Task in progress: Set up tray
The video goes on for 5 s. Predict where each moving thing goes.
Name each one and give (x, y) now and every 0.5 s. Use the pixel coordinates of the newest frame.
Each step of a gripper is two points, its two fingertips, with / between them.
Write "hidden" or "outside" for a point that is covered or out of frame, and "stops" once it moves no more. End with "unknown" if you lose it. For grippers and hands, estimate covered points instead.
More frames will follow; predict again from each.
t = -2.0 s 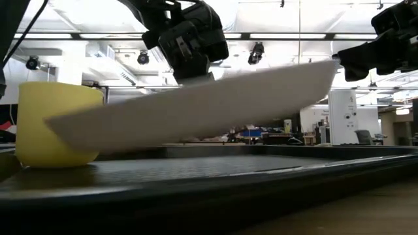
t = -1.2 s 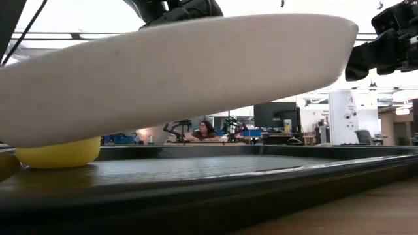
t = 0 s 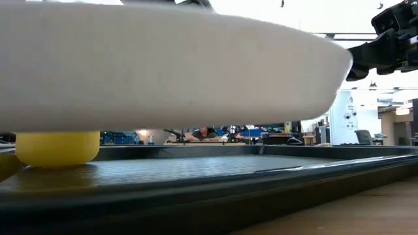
white plate: (147, 70) (152, 149) (150, 155) (150, 164) (150, 168) stops
robot's left gripper: (200, 98)/(200, 98) (206, 104)/(206, 104) (202, 109)/(202, 108) (202, 112)/(201, 106) (201, 110)/(200, 103) (187, 79)/(187, 70) (161, 32)/(157, 16) outside outside outside outside

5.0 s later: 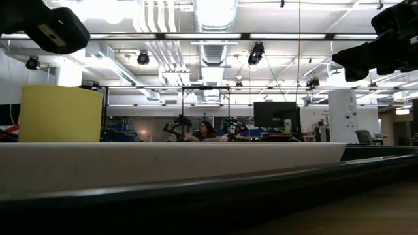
robot's left gripper: outside outside outside outside outside outside outside outside outside outside (89, 14)/(89, 14)

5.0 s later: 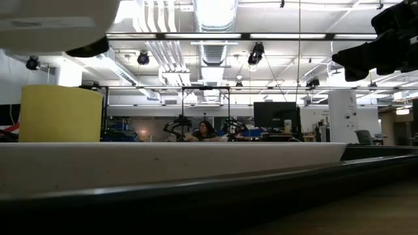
white bowl: (42, 7) (85, 20) (127, 33) (139, 51) (144, 70) (148, 87) (150, 98) (157, 102) (161, 104) stops
robot's left gripper: (89, 14)/(89, 14) (147, 26)/(147, 26) (179, 61)/(179, 61) (184, 88)/(184, 88) (186, 96)/(186, 96) (189, 95)/(189, 95) (191, 95)/(190, 94) (191, 96)/(190, 92) (188, 97)/(186, 89) (204, 75)/(202, 65) (208, 52)/(205, 42)

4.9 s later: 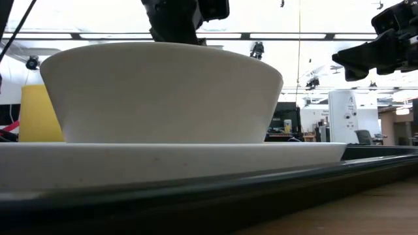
robot's left gripper: (209, 63)/(207, 53) (184, 30)/(177, 19) (119, 33)/(107, 24) (108, 12)/(97, 4) outside outside outside (80, 14)/(68, 8) (79, 25)/(67, 19) (78, 33)/(66, 28) (78, 34)/(65, 28)

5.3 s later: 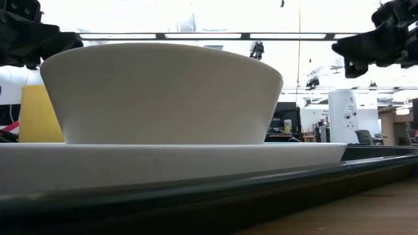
robot's right gripper: (336, 44)/(333, 47) (336, 45)/(332, 48) (336, 44)/(332, 48) (354, 10)/(347, 15) outside outside outside outside outside outside outside

